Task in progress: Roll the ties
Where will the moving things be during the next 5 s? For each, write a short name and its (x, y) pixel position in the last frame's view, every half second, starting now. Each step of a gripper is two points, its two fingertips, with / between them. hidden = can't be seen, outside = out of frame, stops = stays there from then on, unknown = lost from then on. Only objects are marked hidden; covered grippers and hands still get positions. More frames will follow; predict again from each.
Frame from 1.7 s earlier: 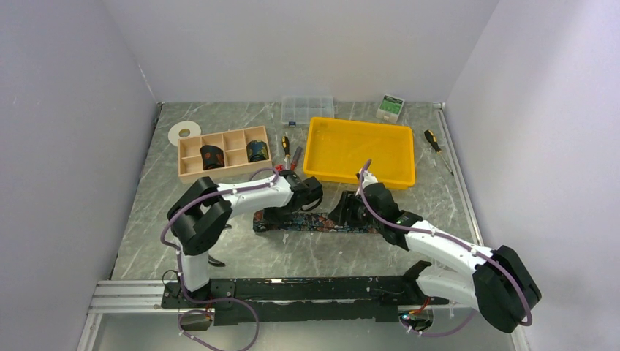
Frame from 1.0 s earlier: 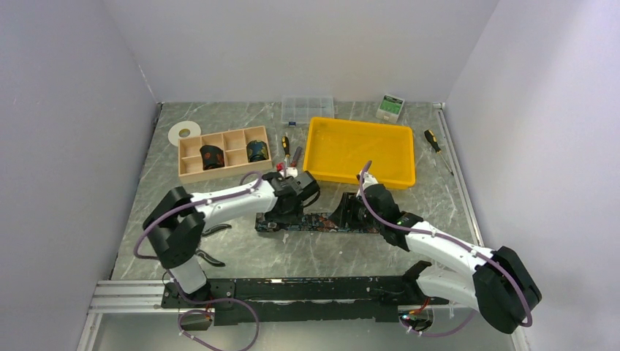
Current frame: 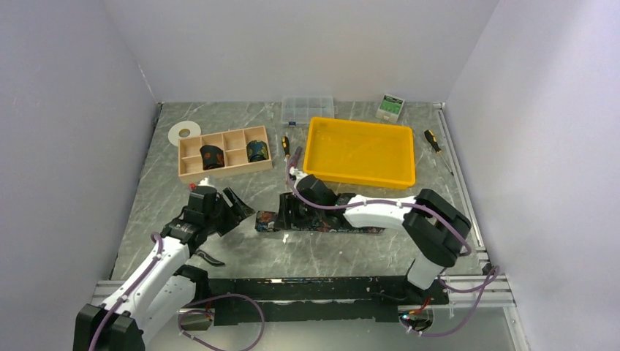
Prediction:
robot's left gripper: (239, 222)/(253, 211) (245, 224)/(258, 213) (254, 223)/(266, 214) (256, 223)/(268, 215) (252, 223)/(264, 215) (251, 229)/(255, 225) (268, 244)/(268, 244) (273, 236)/(273, 236) (275, 232)/(275, 232) (276, 233)/(276, 233) (271, 239)/(272, 238)
robot's right gripper: (275, 225)/(287, 223) (275, 221)/(284, 220) (281, 221)/(289, 221) (282, 221)/(290, 221) (282, 219)/(295, 218) (272, 194)/(280, 192) (274, 200)/(280, 198) (272, 208)/(276, 206) (274, 212)/(278, 211) (275, 210)/(281, 208) (283, 175)/(297, 172)

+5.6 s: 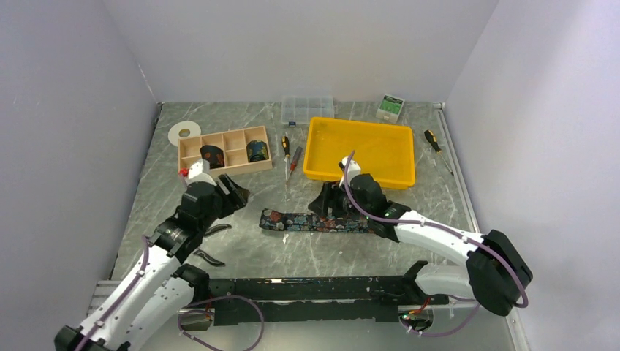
robot's left gripper: (231, 199)/(248, 191) (239, 218)/(253, 205) (248, 218)/(260, 206) (253, 220)/(264, 211) (261, 223)/(271, 215) (257, 222)/(269, 214) (255, 225)/(267, 217) (258, 224)/(270, 216) (266, 223)/(277, 216) (273, 222)/(275, 221) (263, 217)/(265, 216)
robot's right gripper: (309, 206)/(324, 203) (299, 219)/(316, 216) (277, 215)/(292, 213) (284, 220)/(294, 219) (289, 218)/(298, 217) (287, 217)/(301, 215) (282, 223)/(292, 221) (283, 222)/(293, 221) (284, 222)/(293, 221) (284, 222)/(293, 221) (298, 214)/(314, 212)

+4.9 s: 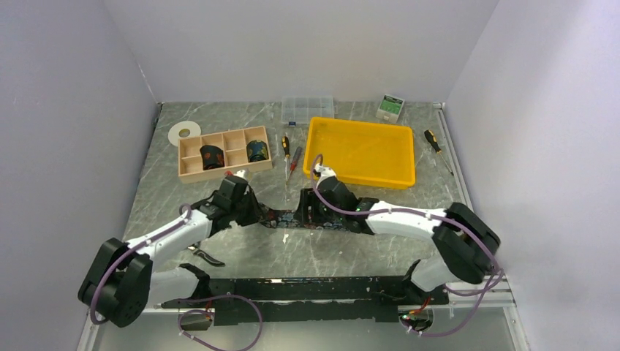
robot's left gripper: (264, 218)/(265, 217) (264, 215)/(267, 214) (275, 215)/(277, 215) (279, 216)/(294, 219) (289, 216)/(310, 218) (287, 214)/(310, 216) (257, 204)/(280, 199) (261, 204)/(278, 195) (272, 208)/(289, 202) (284, 215)/(302, 212) (294, 217)/(304, 214)
robot's right gripper: (295, 216)/(311, 213) (318, 222)/(335, 220) (328, 225)/(345, 224) (333, 228)/(349, 227) (334, 228)/(351, 228) (330, 231)/(348, 230) (305, 214)/(322, 212) (297, 214)/(311, 212) (308, 217)/(321, 216) stops

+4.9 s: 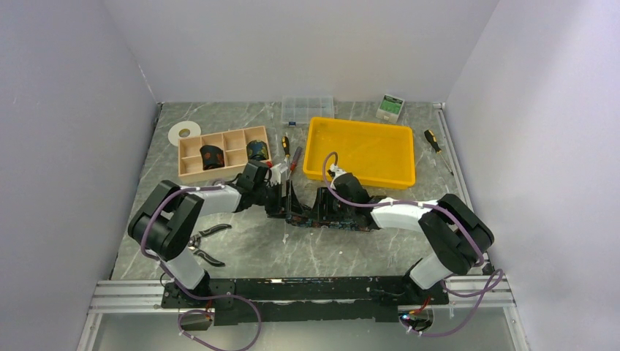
dark floral tie: (333, 219) (330, 219) (301, 217) (285, 216) (285, 216) (288, 216) stops
robot's left gripper: (292, 217)/(305, 214) (296, 218)/(299, 218) (258, 218)/(263, 218) (252, 219)/(257, 219) (253, 221)/(273, 225) (265, 217)/(291, 219) (257, 215)/(285, 213) (242, 217)/(260, 205) (245, 218)/(262, 206) (256, 221)/(270, 212) (267, 223)/(279, 216)
robot's right gripper: (309, 216)/(321, 216) (310, 216)/(324, 216) (321, 212)/(338, 211) (329, 220)/(346, 219) (330, 221)/(348, 221) (330, 221)/(348, 221) (326, 223)/(342, 222) (285, 216)/(299, 212) (276, 217)/(290, 212) (285, 220)/(298, 216) (287, 218)/(299, 214)

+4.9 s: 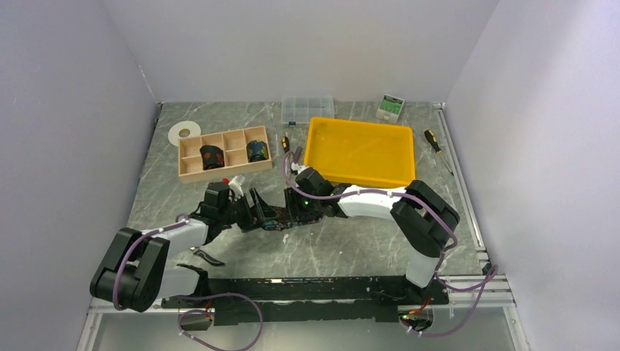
dark floral tie: (292, 216) (290, 215) (281, 207) (276, 205) (277, 205) (280, 205) (282, 206) (282, 206) (282, 206) (281, 205) (277, 203)
robot's left gripper: (265, 223)/(279, 215) (272, 221)/(276, 219) (260, 210)/(266, 208) (251, 208)/(257, 208) (260, 206)/(265, 207) (271, 208)/(282, 210) (278, 211)/(298, 213) (284, 204)/(306, 205) (252, 202)/(273, 196) (255, 199)/(272, 192) (251, 202)/(267, 194)
robot's right gripper: (286, 218)/(299, 215) (287, 217)/(299, 214) (300, 212)/(317, 208) (323, 222)/(341, 220) (329, 225)/(347, 223) (330, 226)/(348, 224) (330, 226)/(348, 224) (329, 225)/(347, 223) (299, 210)/(315, 208) (284, 202)/(294, 201) (279, 197)/(288, 196)

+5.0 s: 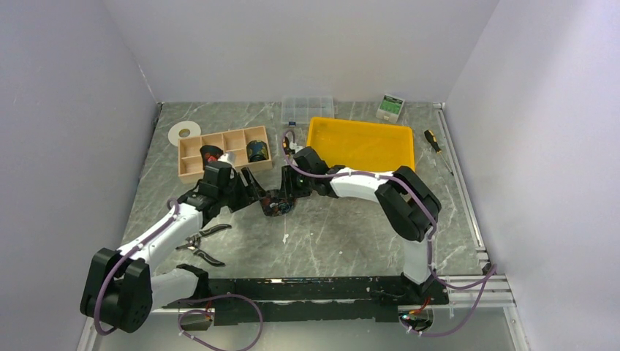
robot's left gripper: (251, 202)/(267, 194) (250, 205)/(265, 196) (250, 210)/(264, 200) (238, 215)/(252, 200) (241, 217)/(257, 203) (250, 212)/(265, 200) (252, 210)/(266, 199) (255, 214)/(270, 203) (262, 214)/(276, 203) (263, 213)/(277, 200) (266, 211)/(278, 198)
robot's right gripper: (279, 197)/(289, 196) (279, 194)/(294, 192) (283, 195)/(296, 193) (291, 197)/(309, 193) (285, 197)/(305, 193) (283, 201)/(299, 198) stops

